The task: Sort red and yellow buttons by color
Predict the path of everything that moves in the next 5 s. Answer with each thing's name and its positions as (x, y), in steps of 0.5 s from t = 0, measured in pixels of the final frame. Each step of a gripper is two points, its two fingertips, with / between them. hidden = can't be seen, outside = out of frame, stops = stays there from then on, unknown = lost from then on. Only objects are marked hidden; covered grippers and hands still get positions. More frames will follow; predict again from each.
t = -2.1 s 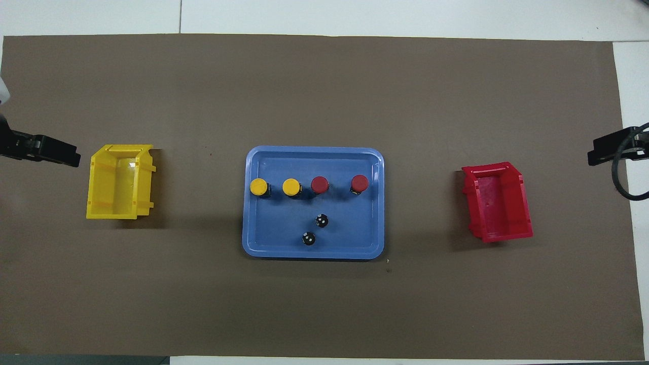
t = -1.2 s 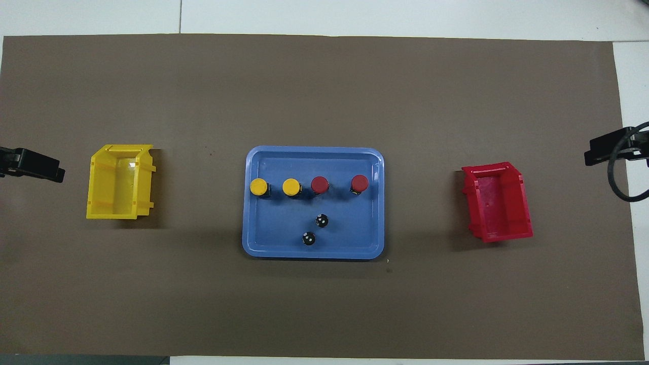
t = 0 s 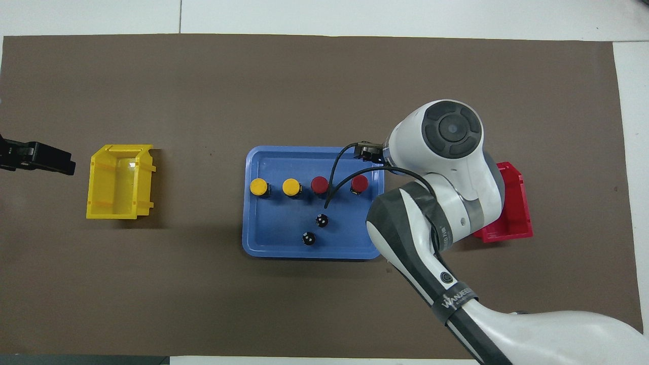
red button: (359, 185) (359, 185) (359, 185) hidden (434, 169) (515, 203) (504, 207) stops
robot's left gripper: (67, 167)/(12, 164) (68, 167)/(13, 164) (68, 167)/(13, 163) (68, 166)/(13, 163) (78, 158)/(24, 154) (217, 168)/(175, 168) (265, 178)/(228, 179) (271, 182)/(236, 184) (275, 183)/(243, 185) (273, 183)/(245, 185) (267, 183)/(251, 184)
robot's right gripper: (406, 163)/(367, 156) (387, 181)/(350, 176) (380, 183)/(350, 180) (374, 185)/(351, 183) (418, 167)/(400, 167) (544, 200)/(525, 202) (516, 204)/(499, 206) (507, 204)/(490, 206) (527, 188)/(499, 193) (542, 176)/(508, 181) (528, 176)/(492, 180)

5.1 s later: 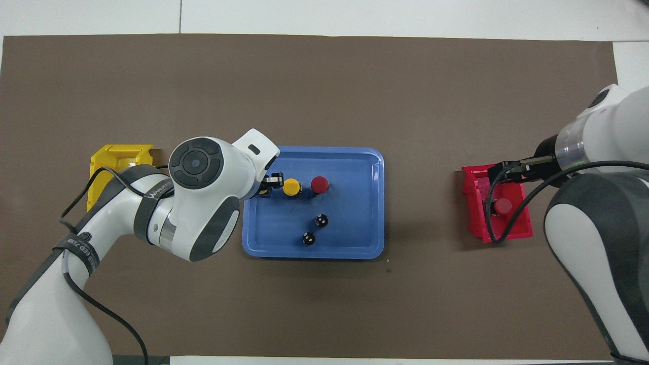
red button: (319, 186) hidden hidden hidden hidden hidden hidden (444, 156) (502, 177) (493, 186) (493, 188)
yellow button: (260, 188) (205, 182) (150, 176) (111, 177) (114, 189) (116, 194) (116, 193) (116, 193) hidden (116, 193) (116, 193)
robot's left gripper: (267, 182)/(250, 184) (184, 152)/(164, 154) (104, 154)/(85, 154) (110, 172)/(92, 173) (121, 188)/(104, 189) (119, 192)/(102, 192) (121, 188)/(96, 189) (172, 166)/(129, 168) (295, 175)/(255, 180) (306, 173)/(270, 178) (304, 178)/(273, 183)
robot's right gripper: (524, 175)/(487, 179) (455, 168)/(420, 168) (361, 172)/(331, 169) (339, 183)/(311, 181) (333, 185)/(308, 185) (329, 184)/(308, 184) (353, 156)/(336, 155) (481, 152)/(461, 155) (521, 169)/(503, 172) (505, 180)/(489, 183) (512, 183)/(483, 187)

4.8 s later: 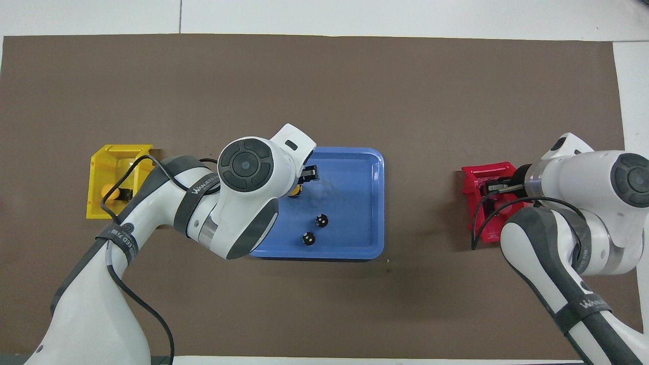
yellow button: (292, 188) hidden (271, 172) (172, 147) (115, 143) (117, 155) (119, 160) stops
robot's left gripper: (304, 175)/(272, 180) (305, 182)/(278, 186) (291, 177)/(275, 180) (172, 133)/(154, 136) (111, 135)/(93, 137) (120, 147)/(103, 149) (124, 153)/(108, 156) (125, 158)/(107, 160) (127, 153)/(102, 157) (127, 145)/(85, 141) (79, 151)/(28, 147)
robot's right gripper: (503, 183)/(485, 185) (543, 173)/(503, 179) (635, 172)/(583, 178) outside/(607, 172) stops

